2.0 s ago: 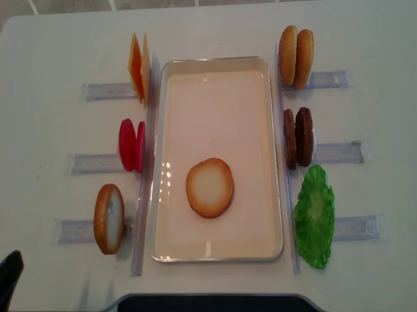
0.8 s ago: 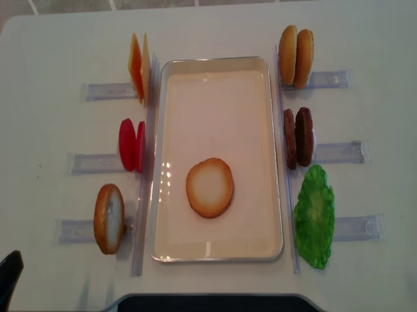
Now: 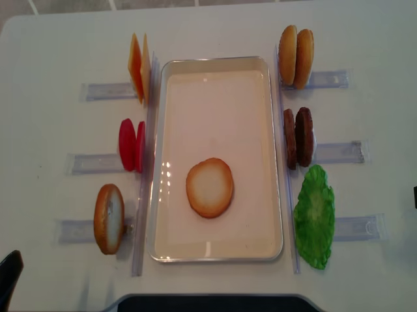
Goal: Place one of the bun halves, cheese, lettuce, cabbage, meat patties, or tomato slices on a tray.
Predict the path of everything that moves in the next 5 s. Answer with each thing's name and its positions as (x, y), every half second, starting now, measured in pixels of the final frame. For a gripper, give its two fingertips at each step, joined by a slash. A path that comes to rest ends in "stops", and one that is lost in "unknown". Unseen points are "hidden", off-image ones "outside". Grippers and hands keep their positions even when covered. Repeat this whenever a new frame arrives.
green lettuce leaf: (317, 212) (317, 212) (317, 212) (317, 212) (317, 212) (316, 212) (316, 208) (317, 196) (301, 195) (225, 213) (210, 202)
right gripper: outside (393, 183)/(414, 192) (334, 194)/(362, 205) (312, 190)/(335, 202) (295, 193)/(318, 204) (295, 199)/(316, 207) (301, 197)/(311, 200) (304, 182)/(313, 186) (292, 181)/(301, 185) (230, 206)/(236, 208) (216, 194)/(221, 198)

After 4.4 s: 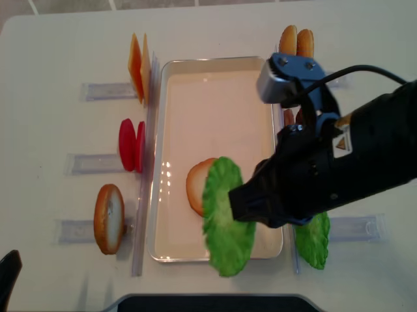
green lettuce leaf: (228, 216) (213, 204) (198, 192) (187, 185) (195, 184) (203, 179) (205, 176) (207, 177) (209, 187) (212, 189) (213, 189)
right gripper: (233, 208)/(238, 211) (219, 196)/(224, 200) (205, 185)/(209, 189) (194, 177)/(198, 182) (201, 177)/(205, 181) (208, 173)/(212, 178) (212, 171)/(215, 175) (213, 171)/(217, 175) (216, 188)/(221, 184) (222, 186)/(231, 176) (233, 178)/(237, 162)

